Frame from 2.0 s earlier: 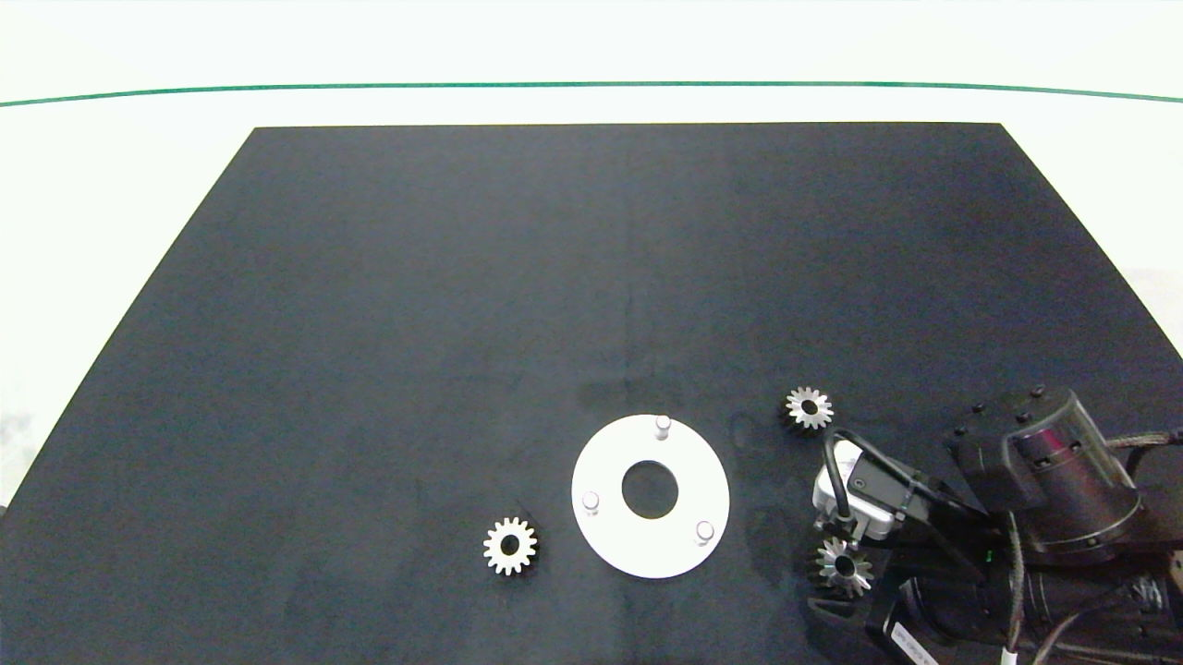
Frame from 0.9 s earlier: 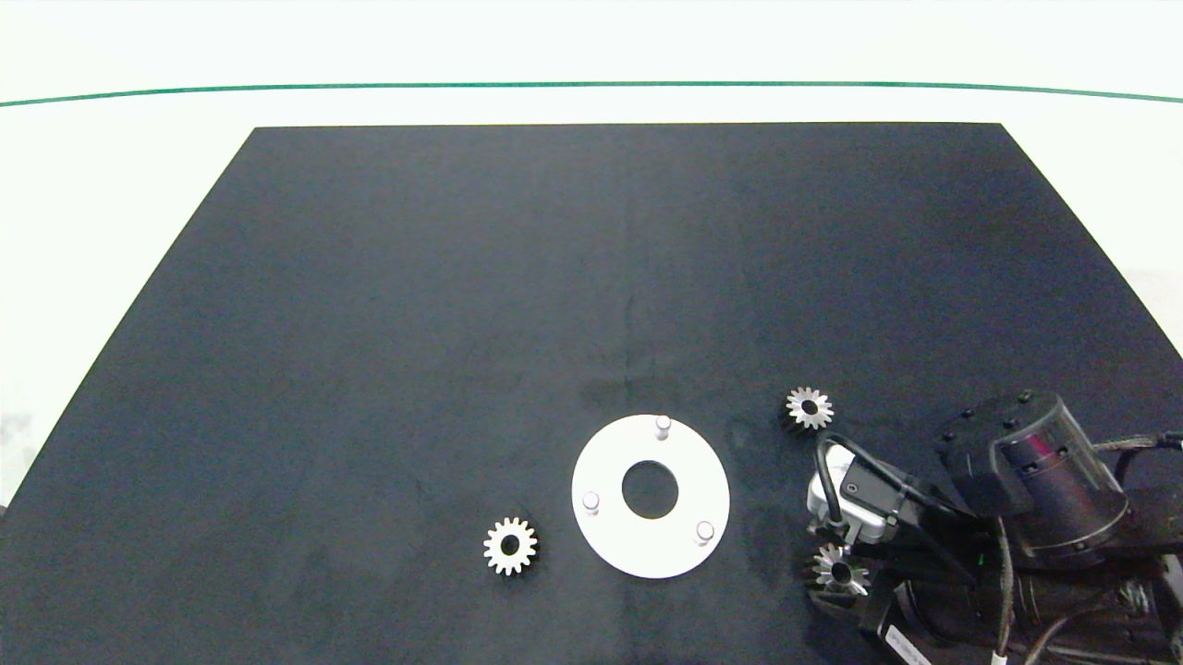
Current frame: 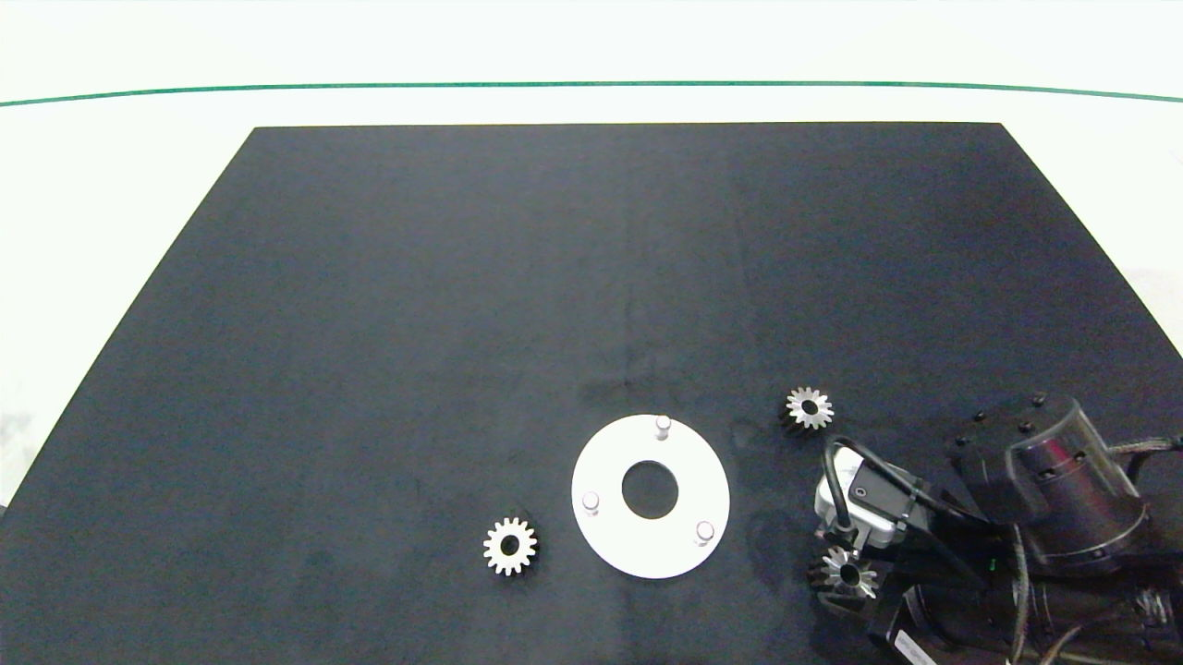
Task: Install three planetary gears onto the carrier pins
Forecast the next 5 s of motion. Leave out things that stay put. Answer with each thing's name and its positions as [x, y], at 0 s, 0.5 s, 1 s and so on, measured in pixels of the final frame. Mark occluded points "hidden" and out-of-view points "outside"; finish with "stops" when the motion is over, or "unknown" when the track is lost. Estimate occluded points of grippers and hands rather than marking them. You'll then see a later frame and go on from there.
small silver gear: [848, 574] [832, 558] [810, 530] [765, 538] [734, 537] [721, 536] [710, 536] [700, 537] stops
robot's right gripper: [853, 570] [841, 554] [821, 524] [772, 529] [745, 529] [735, 525] [720, 523] [706, 527] [707, 529] [707, 526] [772, 461]

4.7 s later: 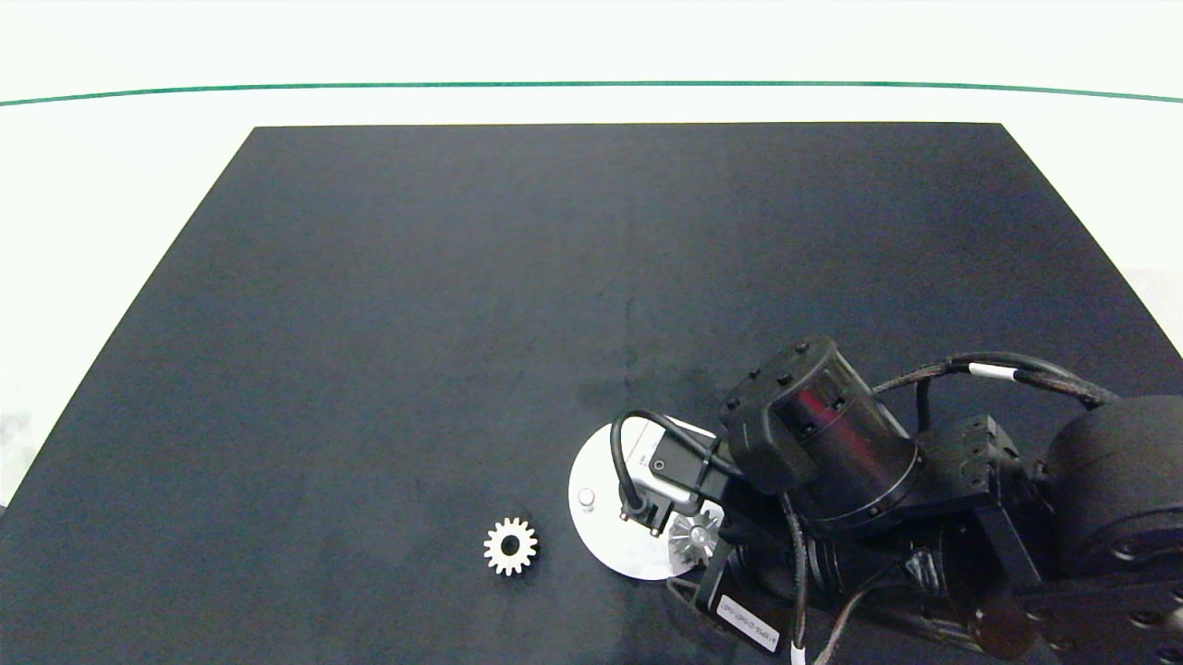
robot's right gripper: [707, 526] [841, 415] [883, 411] [827, 412] [814, 407] stops

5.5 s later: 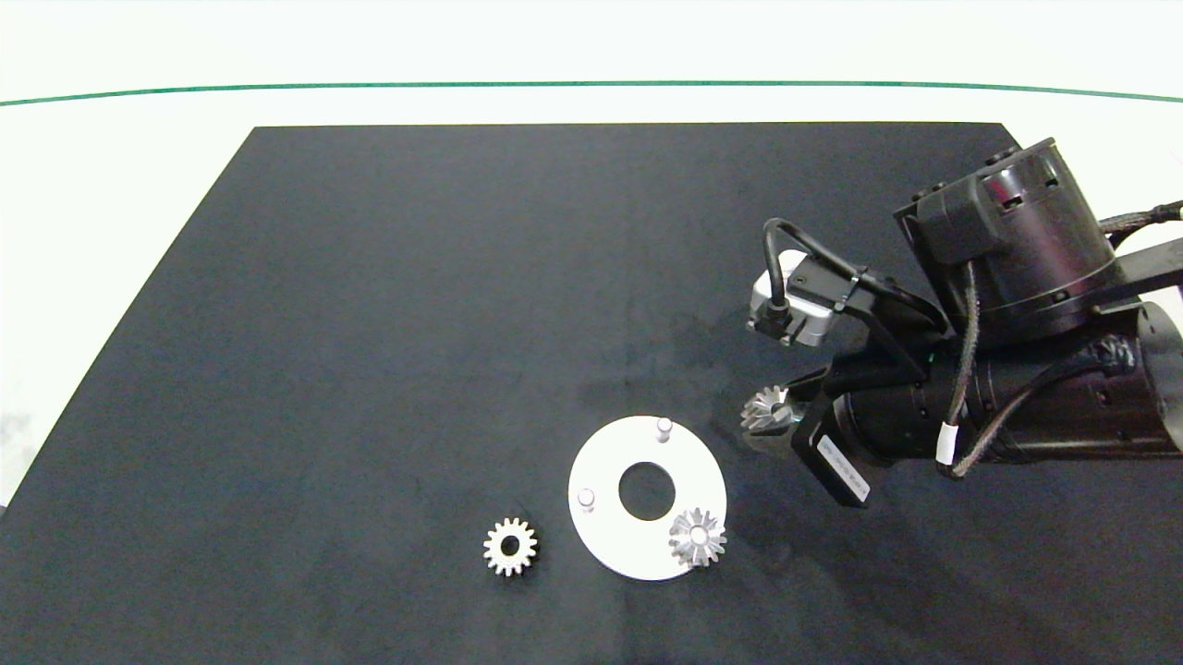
small silver gear: [771, 412] [720, 417] [688, 422] [678, 423] [672, 419] stops
robot's right gripper: [784, 408] [731, 414] [695, 415] [683, 418] [675, 413] [675, 413] [673, 407] [670, 407] [671, 408] [724, 357] [1157, 389]

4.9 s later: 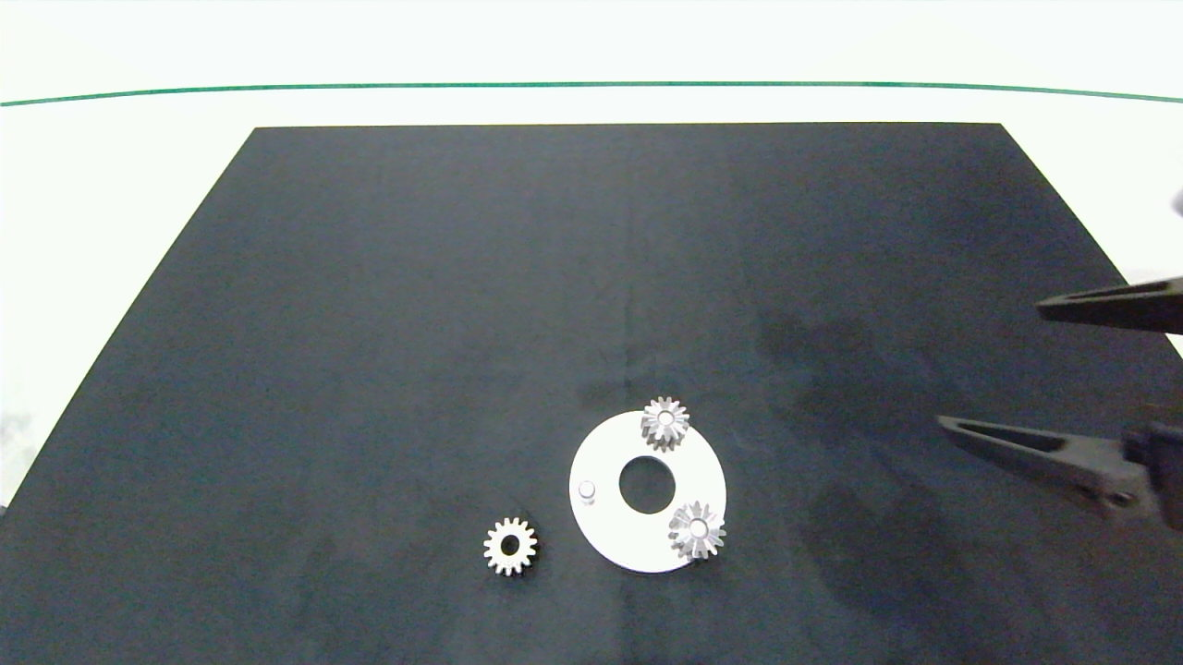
robot's left gripper: outside [140, 632] [298, 612] [341, 590] [406, 583] [455, 571] [493, 554] [505, 563] [505, 570] [507, 568] [515, 563]
robot's right gripper: [1025, 358] outside outside outside outside outside stops

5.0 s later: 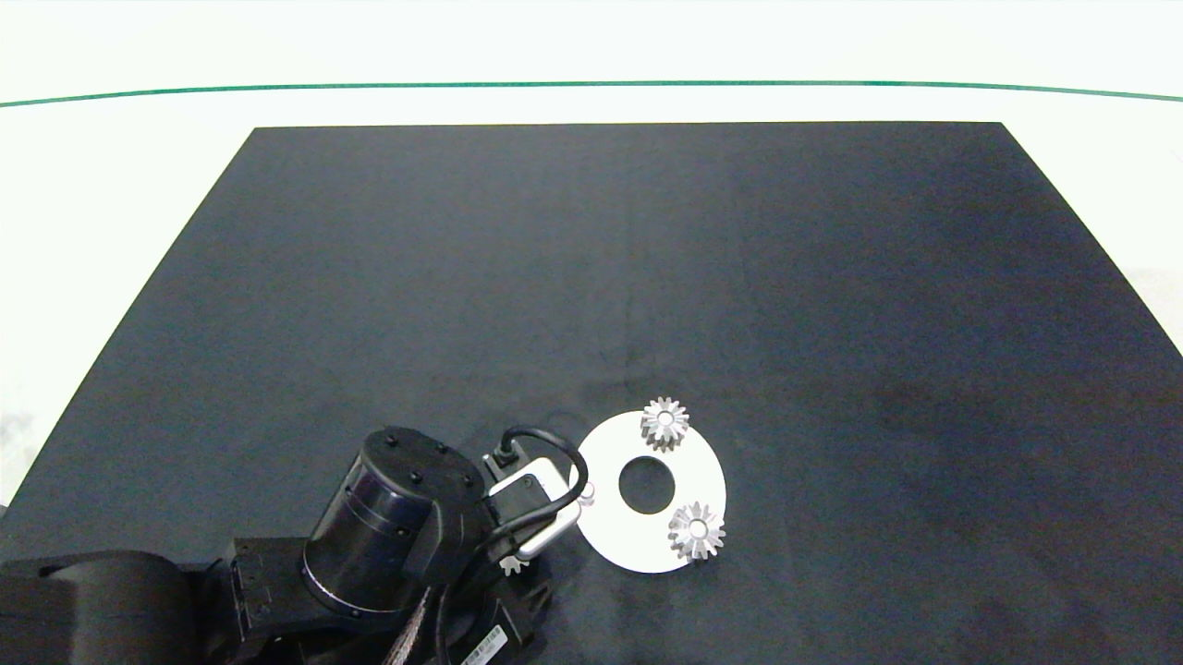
small silver gear: [510, 545] [516, 554] [518, 557] [517, 557] [513, 550] [518, 518] [557, 490] [586, 492] [601, 491] [587, 484] [588, 483]
robot's left gripper: [515, 563] [515, 563] [515, 566] [515, 567] [512, 560] [513, 521] [560, 494] [615, 499] [601, 493] [586, 493] [589, 494]

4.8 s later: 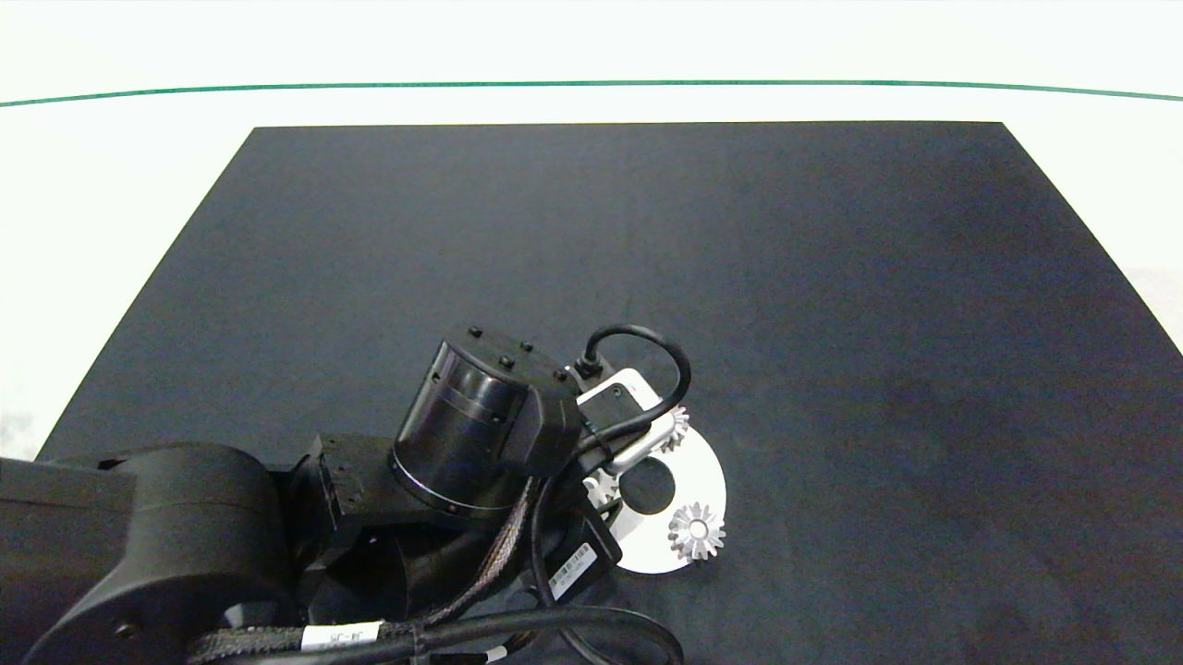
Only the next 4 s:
robot's left gripper: [592, 487] [584, 493] [588, 489] [587, 495] [585, 500] [584, 505] [584, 501] [425, 413] [7, 433]

